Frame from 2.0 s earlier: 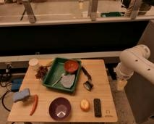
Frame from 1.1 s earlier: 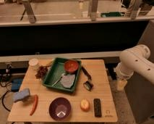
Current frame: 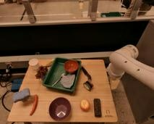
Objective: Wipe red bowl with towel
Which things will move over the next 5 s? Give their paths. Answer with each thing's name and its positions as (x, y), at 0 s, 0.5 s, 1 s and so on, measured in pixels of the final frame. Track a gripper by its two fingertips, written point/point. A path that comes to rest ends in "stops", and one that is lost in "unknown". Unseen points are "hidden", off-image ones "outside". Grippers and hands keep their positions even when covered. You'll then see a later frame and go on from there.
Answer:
robot's right gripper: (112, 88)/(106, 71) (107, 87)/(100, 70) (102, 86)/(93, 70) (96, 85)/(85, 70) (89, 84)/(78, 70) (86, 84)/(74, 71) (81, 82)/(70, 71) (76, 83)/(72, 79) (73, 85)/(71, 83) (74, 85)/(66, 75) (72, 85)/(66, 70)

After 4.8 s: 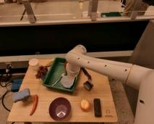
gray towel: (68, 81) (68, 81) (68, 81) (68, 81) (68, 81) (68, 81) (68, 81) (68, 81) (68, 80) (69, 78) (69, 76)
robot's right gripper: (73, 85)/(65, 71) (70, 85)/(66, 69) (68, 84)/(69, 69) (68, 85)/(69, 71) (69, 86)/(69, 72) (69, 87)/(69, 74) (69, 85)/(68, 77) (69, 87)/(68, 74) (69, 87)/(68, 75) (69, 85)/(69, 77) (69, 82)/(69, 80)

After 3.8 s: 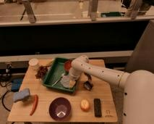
gray towel: (68, 81) (68, 79) (69, 77) (70, 75) (70, 73) (71, 72) (72, 70) (72, 68) (73, 66) (73, 65) (72, 64)
robot's right gripper: (69, 87)/(68, 74) (69, 87)/(68, 76) (70, 83)/(69, 80) (70, 80)/(70, 79) (72, 77)/(72, 76) (75, 73)/(75, 72) (77, 70)/(77, 69) (77, 67)/(77, 66) (77, 64)/(77, 63) (76, 63)/(76, 62) (76, 62)/(76, 62)

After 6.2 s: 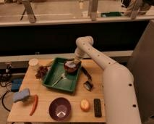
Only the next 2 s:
robot's right gripper: (75, 62)/(75, 61) (75, 63)/(75, 62) (74, 63)/(74, 63) (72, 62)/(72, 62) (70, 63)/(70, 62)

